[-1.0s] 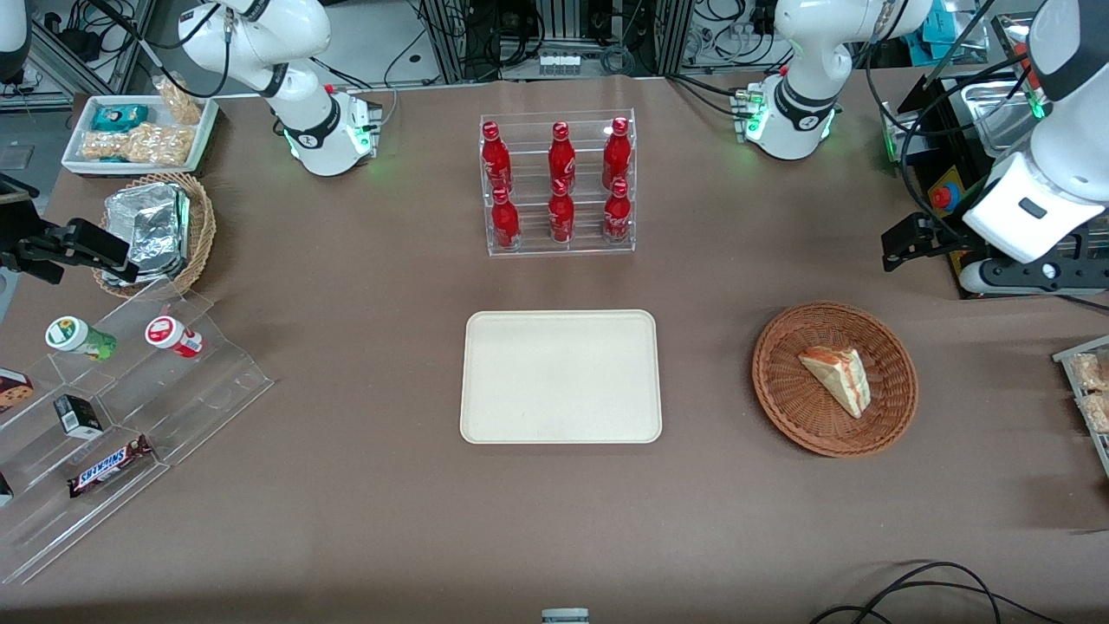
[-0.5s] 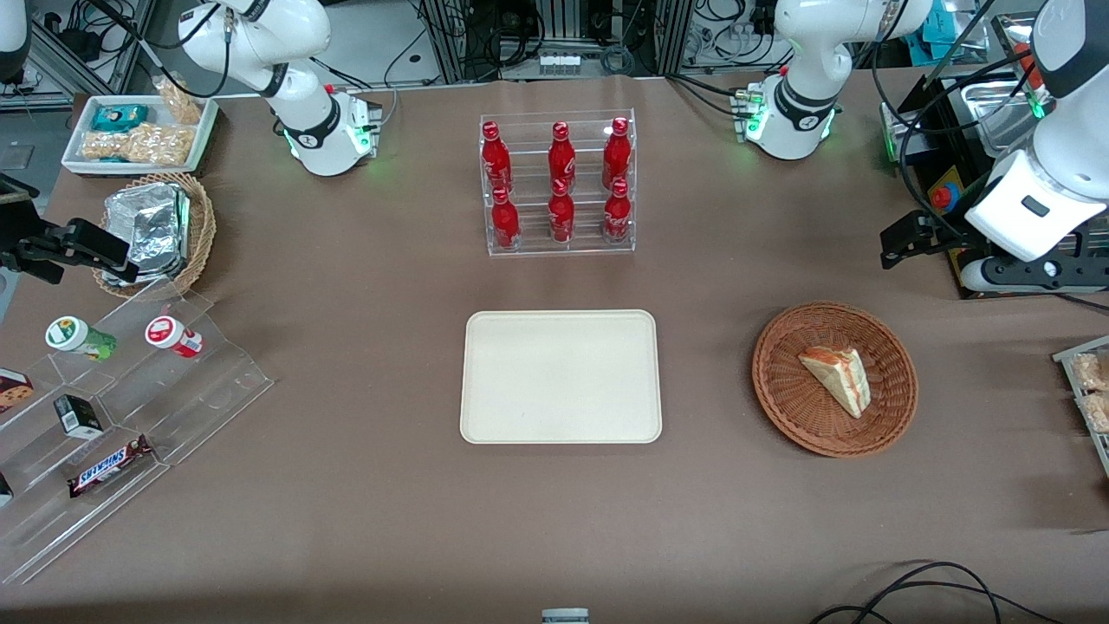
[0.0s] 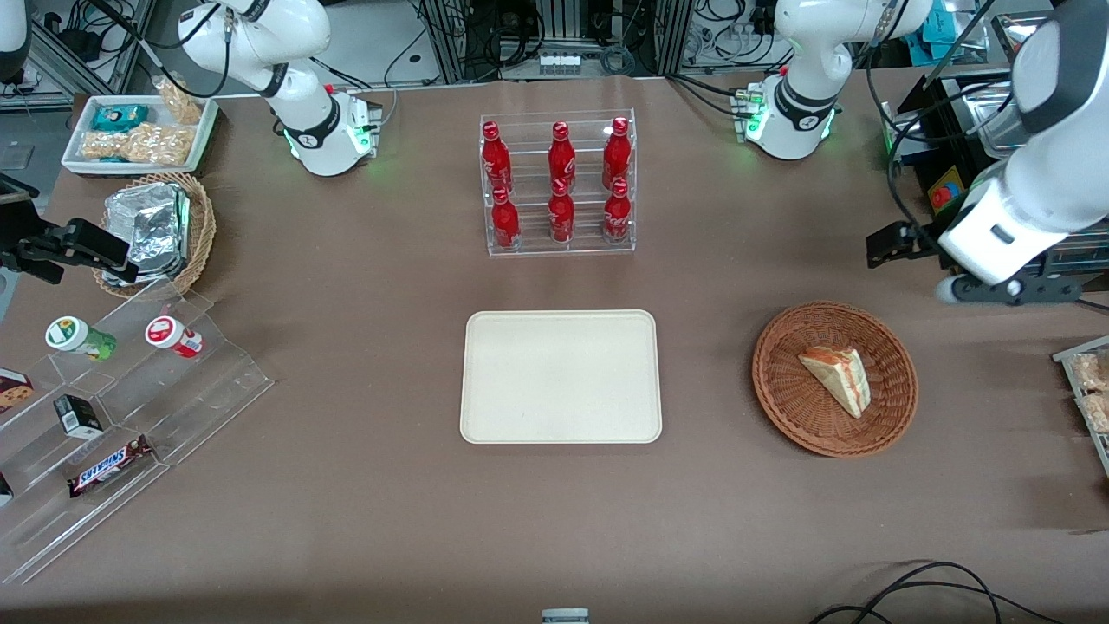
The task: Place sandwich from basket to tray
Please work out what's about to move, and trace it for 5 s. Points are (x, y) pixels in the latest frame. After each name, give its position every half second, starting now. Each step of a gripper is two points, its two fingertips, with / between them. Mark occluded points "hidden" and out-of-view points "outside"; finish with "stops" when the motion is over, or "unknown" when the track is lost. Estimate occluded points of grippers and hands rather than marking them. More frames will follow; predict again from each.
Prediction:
triangular sandwich: (839, 378) (839, 378) (839, 378) (839, 378) (839, 374) (820, 358) (704, 362) (603, 380) (586, 382) (569, 383) (556, 385)
gripper: (873, 261)/(940, 262) (837, 327)/(893, 325) (831, 352)/(876, 332) (833, 376)/(867, 346) (834, 375)/(845, 362) (829, 351)/(834, 345) (700, 347)/(708, 344) (593, 364)/(600, 362) (555, 364)/(562, 363) (543, 360)/(575, 355) (613, 318)/(670, 306)

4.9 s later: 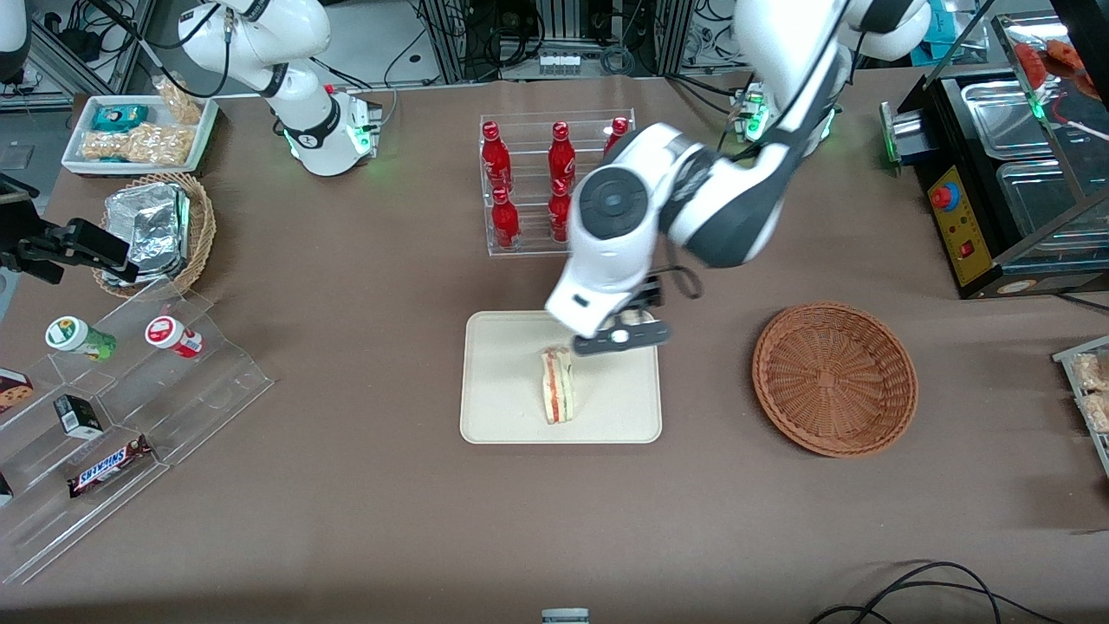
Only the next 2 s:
gripper: (582, 321)/(637, 312) (709, 330)/(766, 316) (802, 298)/(863, 289) (875, 265)/(941, 267) unknown

